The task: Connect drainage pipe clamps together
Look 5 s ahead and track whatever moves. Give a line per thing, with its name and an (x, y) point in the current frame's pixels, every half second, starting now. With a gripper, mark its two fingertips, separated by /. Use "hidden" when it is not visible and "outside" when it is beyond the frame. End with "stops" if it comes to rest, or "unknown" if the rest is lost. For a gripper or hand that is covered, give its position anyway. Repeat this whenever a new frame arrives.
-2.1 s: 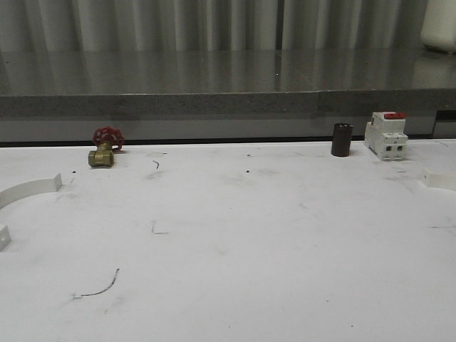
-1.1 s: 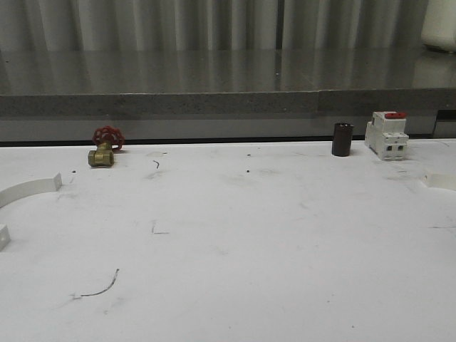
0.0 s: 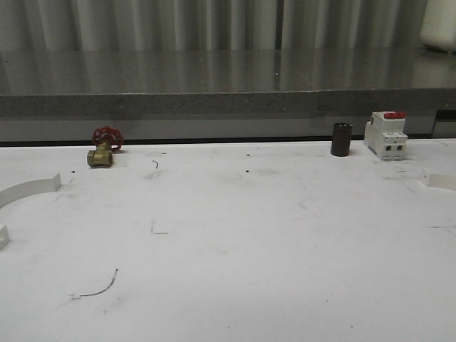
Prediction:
white half-ring pipe clamp: (20, 204) (20, 204) (20, 204) (20, 204) (20, 204) (20, 204) (28, 192) (46, 164) (63, 137) (152, 114) (224, 148)
robot's left gripper: outside outside outside outside outside outside/(8, 204) outside/(10, 217) outside (1, 177)/(14, 176) (138, 98)/(150, 98) (203, 151)/(216, 151)

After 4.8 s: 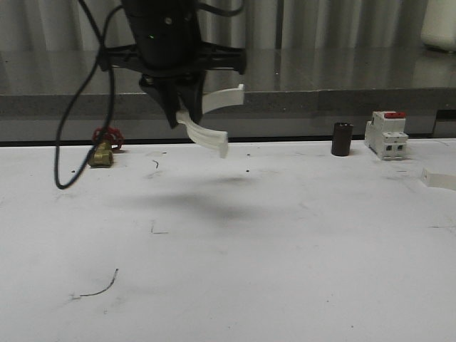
white half-ring pipe clamp: (209, 120) (241, 179) (242, 192) (244, 192) (243, 194) (235, 198) (233, 203) stops
robot's left gripper: (182, 122)/(194, 123) (213, 182)/(225, 182) (215, 197)/(227, 197) (216, 196)/(229, 196) (216, 199)/(229, 199) (205, 199)/(219, 200) (205, 204)/(219, 206) (202, 173)/(236, 176) (179, 22)/(214, 22) outside outside

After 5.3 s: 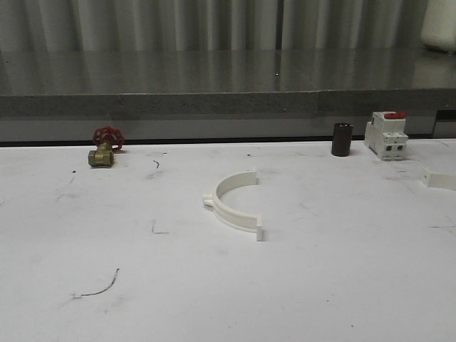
white half-ring pipe clamp: (442, 181) (442, 181) (442, 181) (442, 181) (442, 181) (442, 181) (439, 173) (401, 141) (359, 113) (323, 123) (297, 183)
robot's right gripper: outside outside outside outside outside outside outside (440, 131)/outside (380, 61)/(404, 60) (338, 140)/(359, 140) (310, 182)/(328, 183)

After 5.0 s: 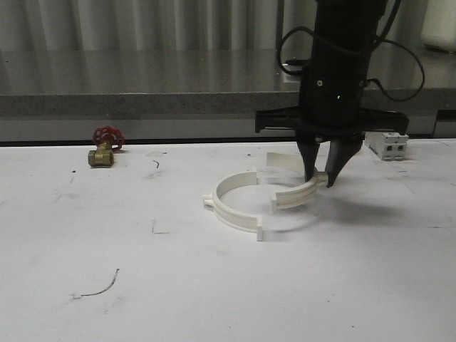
white half-ring pipe clamp: (297, 182) (293, 192) (289, 196) (288, 200) stops
robot's right gripper: (310, 180)/(329, 181) (305, 193)/(323, 194) (303, 191)/(321, 192) (302, 197)/(320, 198) (302, 202)/(319, 202) (300, 201)/(318, 202) (300, 201)/(317, 201) (298, 201)/(317, 201) (298, 191)/(321, 191) (326, 92)/(349, 88) (441, 53)/outside

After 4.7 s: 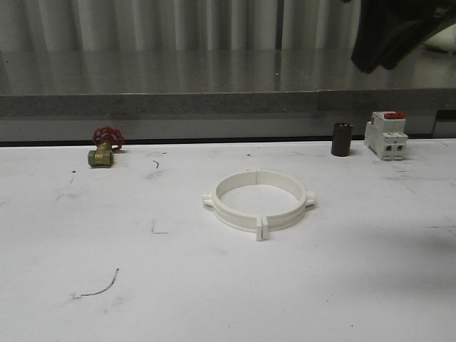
robot's right gripper: (360, 63)/(386, 59) outside outside outside outside outside outside outside outside outside outside

